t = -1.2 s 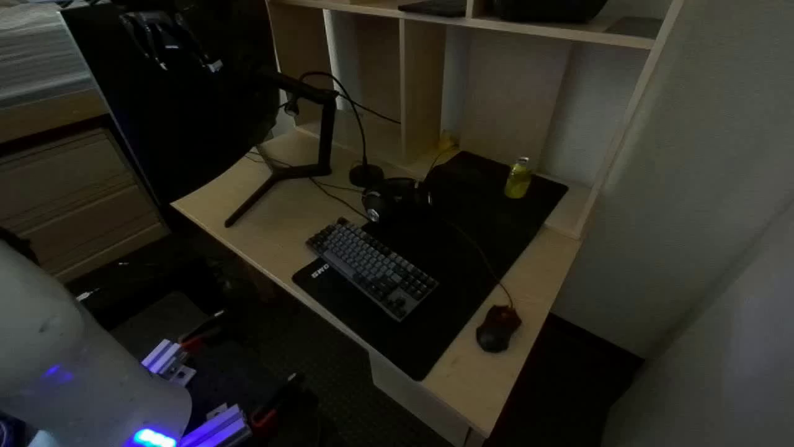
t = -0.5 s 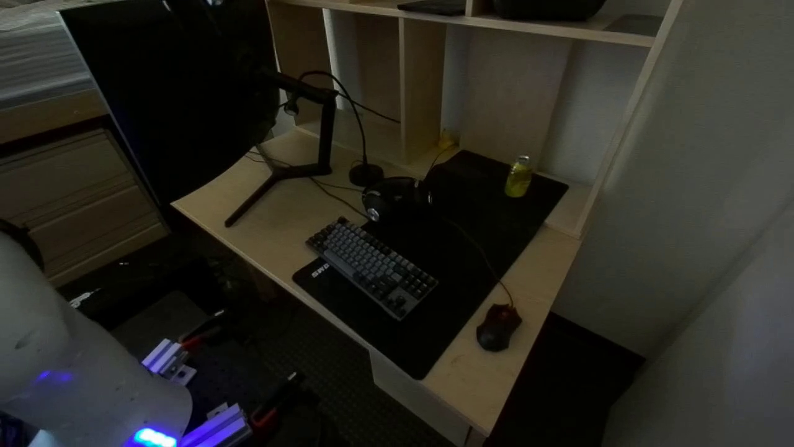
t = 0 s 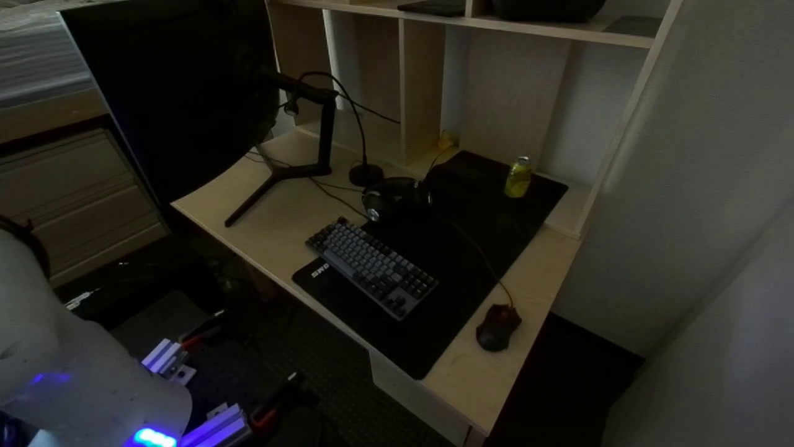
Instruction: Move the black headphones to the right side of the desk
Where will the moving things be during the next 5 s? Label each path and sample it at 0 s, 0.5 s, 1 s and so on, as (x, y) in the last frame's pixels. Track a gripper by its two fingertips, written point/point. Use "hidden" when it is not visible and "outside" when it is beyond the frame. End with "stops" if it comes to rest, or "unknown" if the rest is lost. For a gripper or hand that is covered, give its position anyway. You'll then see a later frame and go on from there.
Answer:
gripper: outside (317, 80)/(311, 67) (342, 94)/(341, 80) (397, 119)/(400, 98) (395, 112)/(397, 92) (377, 144)/(377, 125) (384, 155)/(385, 139) (395, 172)/(397, 156) (396, 178)/(398, 164) (397, 182)/(399, 166) (399, 185)/(401, 169)

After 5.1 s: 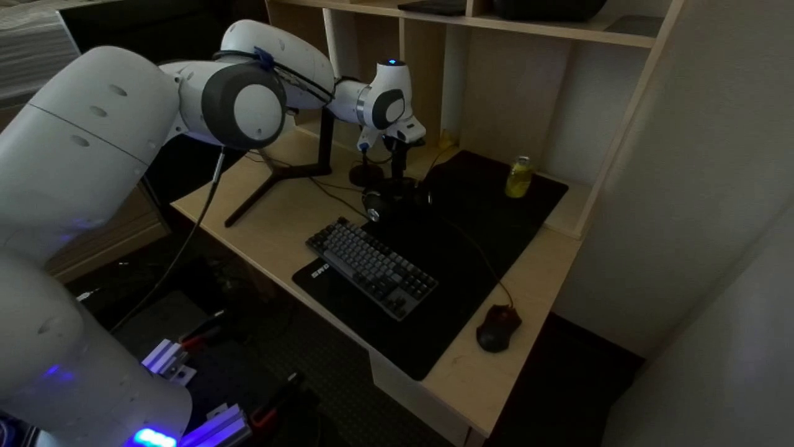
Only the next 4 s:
black headphones: (398, 200) (399, 200) (400, 200) (408, 199) (424, 203) (435, 219) (448, 241) (465, 252) (475, 253)
gripper: (400, 187)/(402, 170) (400, 198)/(403, 182) (402, 194)/(403, 185) (407, 178)/(409, 172) (432, 178)/(436, 172) (455, 197)/(461, 192) (480, 236)/(491, 233) (501, 264)/(514, 264) (516, 257)/(535, 261)

